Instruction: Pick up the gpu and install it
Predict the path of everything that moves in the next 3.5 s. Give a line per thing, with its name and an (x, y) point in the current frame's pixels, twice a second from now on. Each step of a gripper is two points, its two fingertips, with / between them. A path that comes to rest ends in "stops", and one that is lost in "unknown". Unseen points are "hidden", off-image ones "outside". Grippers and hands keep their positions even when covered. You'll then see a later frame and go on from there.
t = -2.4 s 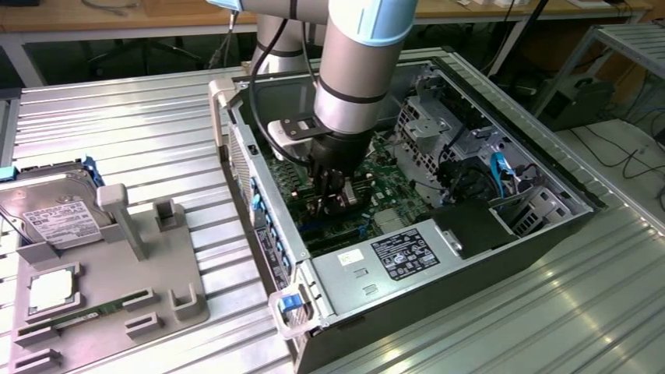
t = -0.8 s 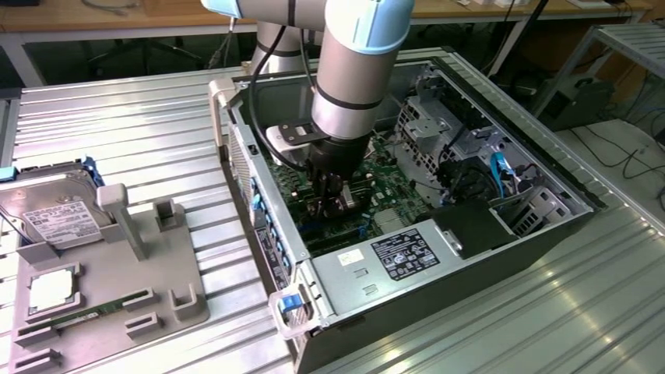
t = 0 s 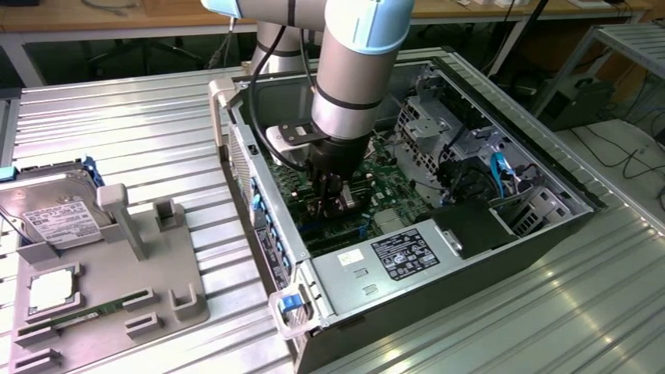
gripper: (318, 210)/(323, 220) (318, 210)/(323, 220) (318, 210)/(323, 220) (317, 207)/(325, 222) (315, 203)/(327, 225) (315, 201)/(327, 224) (314, 196)/(328, 222) (312, 186)/(331, 222)

